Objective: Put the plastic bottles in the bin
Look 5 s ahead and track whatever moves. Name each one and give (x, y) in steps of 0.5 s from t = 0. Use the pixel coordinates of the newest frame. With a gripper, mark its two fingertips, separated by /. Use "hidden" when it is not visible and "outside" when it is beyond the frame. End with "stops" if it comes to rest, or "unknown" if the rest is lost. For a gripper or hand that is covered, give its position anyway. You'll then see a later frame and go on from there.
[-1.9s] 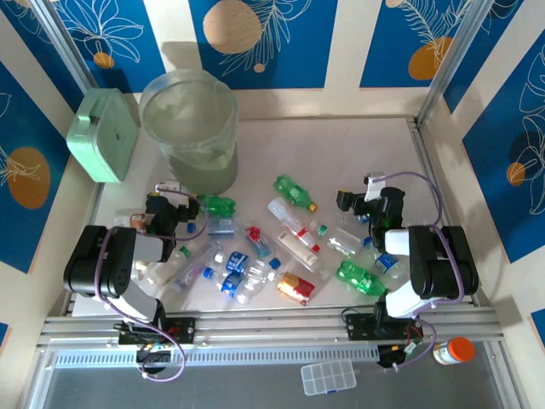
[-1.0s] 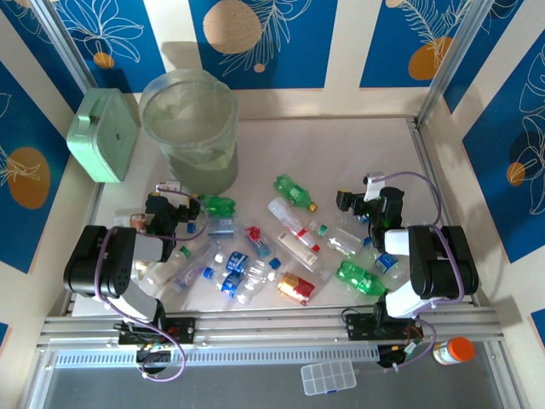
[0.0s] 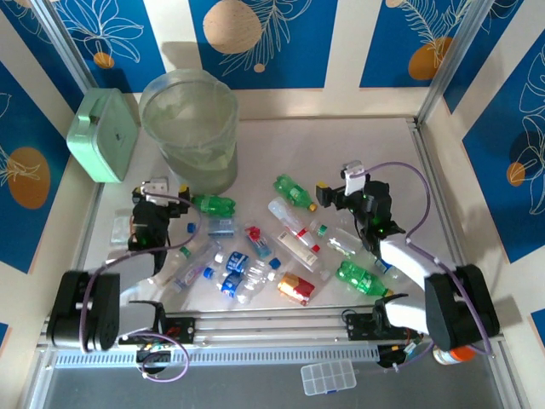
brown-label small bottle: (141, 244) hidden (141, 244) (142, 244) (145, 242) (148, 235) (141, 223) (142, 191) (164, 123) (184, 118) (198, 129)
robot's left gripper: (149, 186)/(181, 186) (126, 183)/(157, 169) (114, 225)/(141, 204) (119, 234)/(147, 219) (137, 227)/(156, 218) (140, 217)/(156, 209) (124, 200)/(139, 189) (121, 170)/(136, 157) (147, 81)/(164, 73) (182, 89)/(197, 83) (198, 123)/(212, 118)
robot's right gripper: (322, 182)/(351, 173) (294, 173)/(321, 160) (294, 199)/(315, 205) (278, 209)/(295, 203) (275, 212)/(288, 206) (275, 209)/(287, 203) (278, 203)/(292, 196) (282, 196)/(299, 185) (281, 187)/(300, 175) (278, 182)/(299, 172) (269, 183)/(291, 174)

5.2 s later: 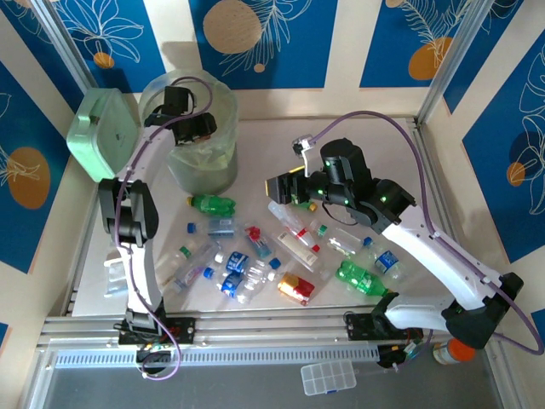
blue-label bottle with white cap: (361, 213) (361, 213) (361, 213) (361, 213) (361, 213) (361, 213) (360, 213) (361, 210) (349, 195) (327, 181) (319, 188)
robot's left gripper: (199, 131)/(213, 127) (193, 133)/(218, 124) (192, 115)/(219, 109) (210, 174)/(241, 177) (202, 212)/(224, 199) (206, 207)/(227, 195) (208, 206)/(229, 194) (211, 206)/(231, 194) (229, 194)/(249, 189) (282, 184)/(305, 195) (294, 199)/(309, 215)
robot's right gripper: (269, 182)/(291, 173) (268, 175)/(291, 165) (282, 170)/(307, 159) (294, 191)/(320, 181) (322, 182)/(350, 189) (368, 186)/(381, 209) (367, 194)/(380, 219) (365, 204)/(373, 220) (369, 181)/(376, 197) (318, 160)/(330, 166) (311, 167)/(320, 170)

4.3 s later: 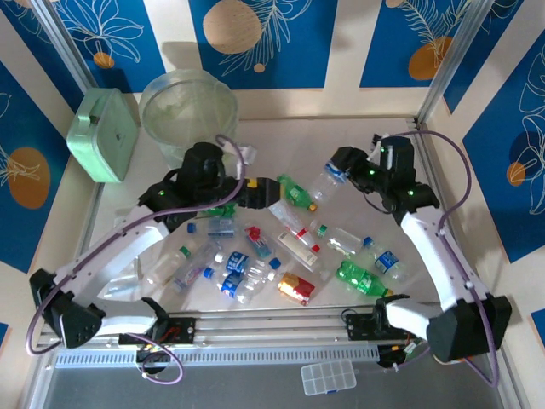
blue-label bottle with white cap: (330, 179) (322, 185) (314, 192) (303, 191) (279, 161) (230, 108) hidden hidden hidden hidden hidden
robot's left gripper: (260, 186)/(282, 190) (289, 194)/(308, 209) (306, 207)/(314, 220) (311, 213)/(315, 220) (300, 200)/(307, 210) (227, 116)/(242, 118) (189, 101)/(203, 92) (193, 125)/(204, 114) (199, 139)/(212, 126) (200, 141)/(217, 122) (184, 123)/(203, 102)
robot's right gripper: (336, 157)/(347, 168) (317, 163)/(327, 167) (309, 177)/(315, 177) (307, 182)/(311, 181) (322, 184)/(335, 178) (321, 178)/(337, 175) (311, 166)/(329, 166) (307, 162)/(326, 165) (308, 159)/(327, 164) (324, 153)/(342, 157) (328, 158)/(347, 164)

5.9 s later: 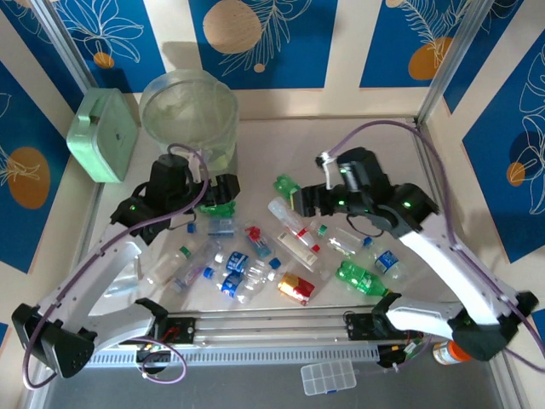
red and gold label bottle: (294, 287) (294, 287) (294, 287) (294, 289) (294, 287) (292, 266) (287, 227) (277, 234) (276, 238) (272, 212) (255, 180)
robot's left gripper: (211, 186)/(236, 182) (202, 193)/(228, 190) (204, 193)/(229, 190) (208, 196)/(232, 192) (209, 197)/(233, 192) (213, 194)/(235, 191) (250, 188)/(258, 197) (277, 209)/(275, 221) (278, 216)/(278, 218) (278, 204)/(279, 208) (233, 128)/(239, 130)
robot's right gripper: (296, 198)/(320, 191) (281, 265)/(300, 251) (288, 291)/(305, 276) (292, 300)/(309, 284) (293, 298)/(306, 286) (291, 275)/(304, 263) (281, 236)/(291, 227) (272, 245)/(277, 235) (273, 251)/(277, 241) (277, 252)/(285, 233) (290, 239)/(305, 218)

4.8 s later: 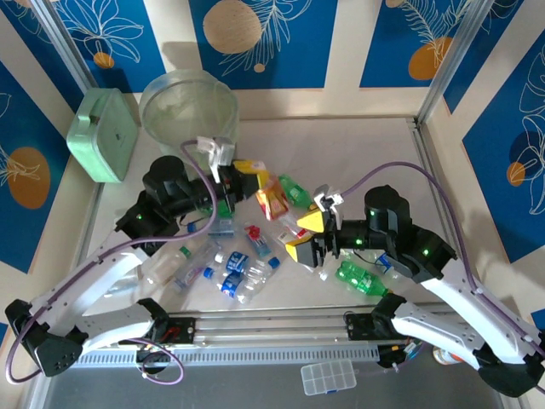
red and gold label bottle: (268, 193) (236, 162) (204, 131) (204, 126) hidden hidden hidden hidden hidden hidden hidden
robot's left gripper: (262, 168)/(265, 172) (191, 92)/(199, 92) (188, 94)/(195, 93) (200, 113)/(205, 112) (203, 133)/(216, 130) (196, 118)/(215, 113) (214, 116)/(236, 116) (215, 182)/(234, 183) (201, 188)/(220, 191) stops
robot's right gripper: (287, 244)/(298, 222) (292, 236)/(309, 216) (287, 239)/(305, 223) (284, 238)/(302, 223) (284, 238)/(302, 223) (288, 237)/(306, 221) (292, 234)/(312, 219) (288, 248)/(312, 237) (295, 261)/(320, 247) (295, 267)/(313, 253) (294, 265)/(308, 255)

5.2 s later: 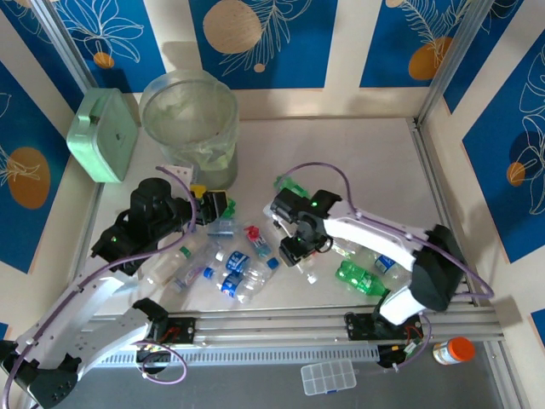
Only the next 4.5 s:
clear bottle with white label: (291, 250) (288, 225) (284, 237) (287, 234) (287, 229) (252, 177) (201, 107) (191, 97) (200, 121) (201, 123)
robot's left gripper: (205, 188)/(224, 192) (243, 186)/(253, 198) (274, 196)/(270, 209) (286, 212)/(283, 221) (289, 214)/(287, 221) (252, 164)/(261, 172) (171, 93)/(189, 91) (173, 80)/(189, 77) (191, 122)/(203, 117) (191, 125)/(208, 116)
robot's right gripper: (292, 259)/(306, 250) (289, 240)/(298, 232) (287, 252)/(289, 244) (289, 248)/(292, 241) (286, 246)/(293, 234) (308, 221)/(326, 208) (307, 214)/(327, 203) (304, 213)/(326, 203) stops

